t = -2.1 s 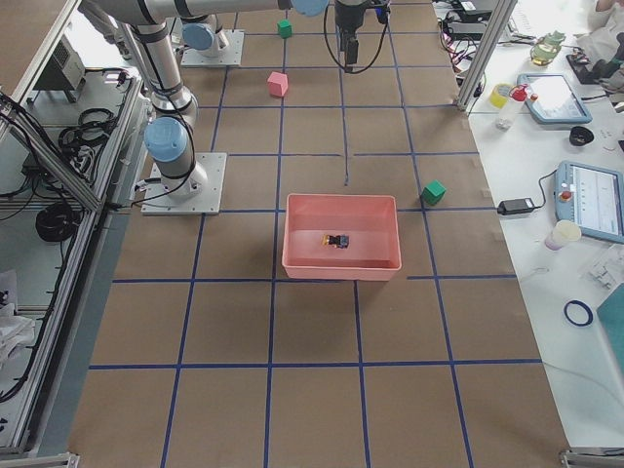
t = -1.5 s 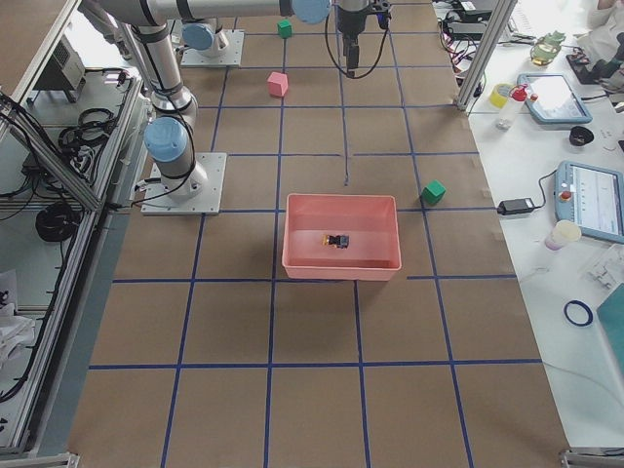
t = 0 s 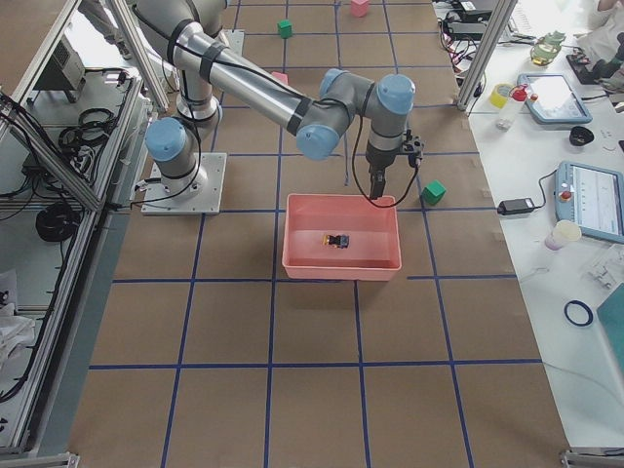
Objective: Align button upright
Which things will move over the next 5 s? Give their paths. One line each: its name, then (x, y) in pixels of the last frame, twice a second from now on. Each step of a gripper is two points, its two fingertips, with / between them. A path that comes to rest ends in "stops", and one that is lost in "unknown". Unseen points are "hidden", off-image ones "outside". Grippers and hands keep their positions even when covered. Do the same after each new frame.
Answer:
yellow-capped black push button: (336, 241) (336, 241) (336, 241) (336, 241) (336, 241) (336, 241) (336, 241) (339, 239) (344, 237) (348, 235) (354, 189)
robot's right gripper: (372, 174)/(373, 199) (354, 204)/(352, 229) (344, 217)/(342, 241) (339, 220)/(337, 244) (339, 220)/(337, 245) (345, 223)/(343, 247) (346, 226)/(345, 250) (345, 231)/(344, 249) (345, 236)/(344, 246) (357, 231)/(356, 242) (375, 189)/(376, 200)

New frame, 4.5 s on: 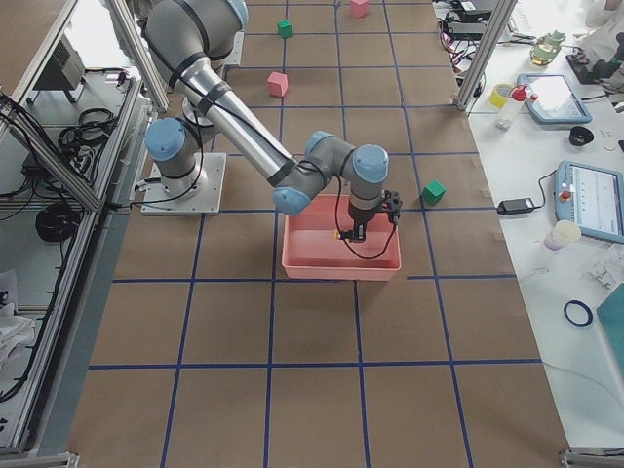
yellow-capped black push button: (348, 235) (354, 187) (361, 138) (357, 106) (349, 96) (346, 96) (344, 97) stops
robot's right gripper: (358, 230)/(357, 241) (376, 186)/(377, 197) (379, 134)/(380, 143) (366, 99)/(365, 107) (354, 88)/(354, 96) (350, 89)/(350, 96) (349, 92)/(350, 99) (349, 94)/(350, 100) (349, 94)/(349, 101) (348, 94)/(348, 101) (349, 86)/(350, 98)

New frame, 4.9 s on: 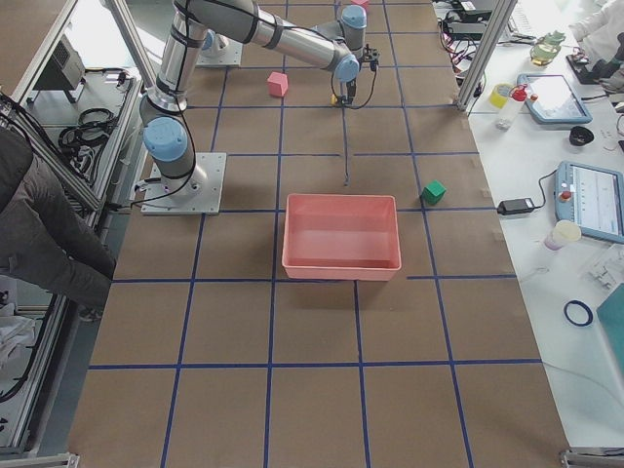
yellow-capped black push button: (342, 99) (342, 99) (342, 99) (342, 99) (342, 99) (342, 99) (342, 99) (347, 91) (353, 80) (360, 69) (356, 78)
robot's left gripper: outside outside (339, 0)/(342, 13) (341, 35)/(345, 47) (338, 65)/(340, 78) (337, 85)/(339, 99) (337, 93)/(337, 107) (339, 97)/(338, 104) (356, 78)/(357, 84) (356, 69)/(362, 72) (347, 83)/(356, 84)
robot's right gripper: (348, 88)/(349, 100) (351, 77)/(353, 93) (347, 78)/(347, 97) (330, 61)/(331, 82) (331, 56)/(332, 75) (333, 59)/(335, 77) stops

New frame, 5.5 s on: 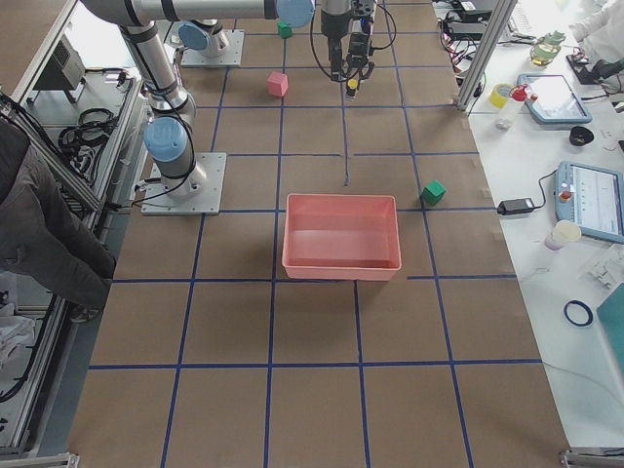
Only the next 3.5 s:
robot's left gripper: (347, 88)/(356, 89) (345, 91)/(354, 92) (344, 81)/(365, 83) (356, 40)/(380, 37) outside outside outside outside

